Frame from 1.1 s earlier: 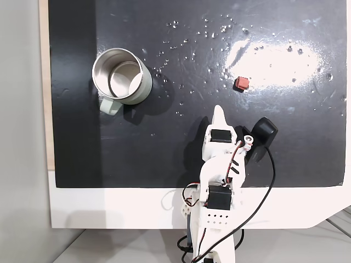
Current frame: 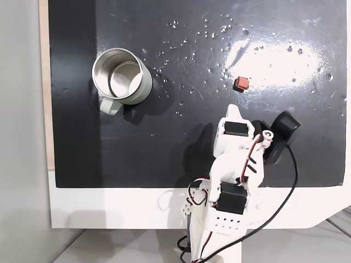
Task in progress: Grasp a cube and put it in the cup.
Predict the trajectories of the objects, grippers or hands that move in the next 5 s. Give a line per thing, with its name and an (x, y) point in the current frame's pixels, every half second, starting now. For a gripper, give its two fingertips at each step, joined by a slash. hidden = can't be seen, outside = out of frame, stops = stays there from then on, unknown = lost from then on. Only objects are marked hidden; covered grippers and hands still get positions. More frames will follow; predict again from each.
gripper: (234, 107)/(234, 107) (252, 94)/(252, 94) (255, 80)/(255, 80) (256, 76)/(256, 69) (256, 80)/(257, 55) (251, 83)/(252, 59) (246, 91)/(247, 69) (241, 94)/(240, 72) (242, 96)/(242, 81) (245, 97)/(245, 92) (242, 92)/(242, 85)

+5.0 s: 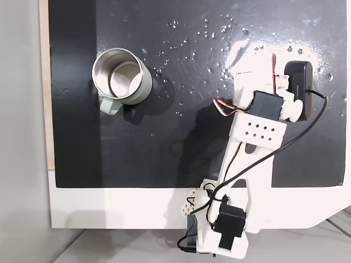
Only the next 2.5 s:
gripper: (242, 92)/(242, 85) (235, 83)/(235, 76) (188, 64)/(186, 57) (149, 57)/(145, 51) (114, 78)/(109, 72) (116, 82)/(99, 65)

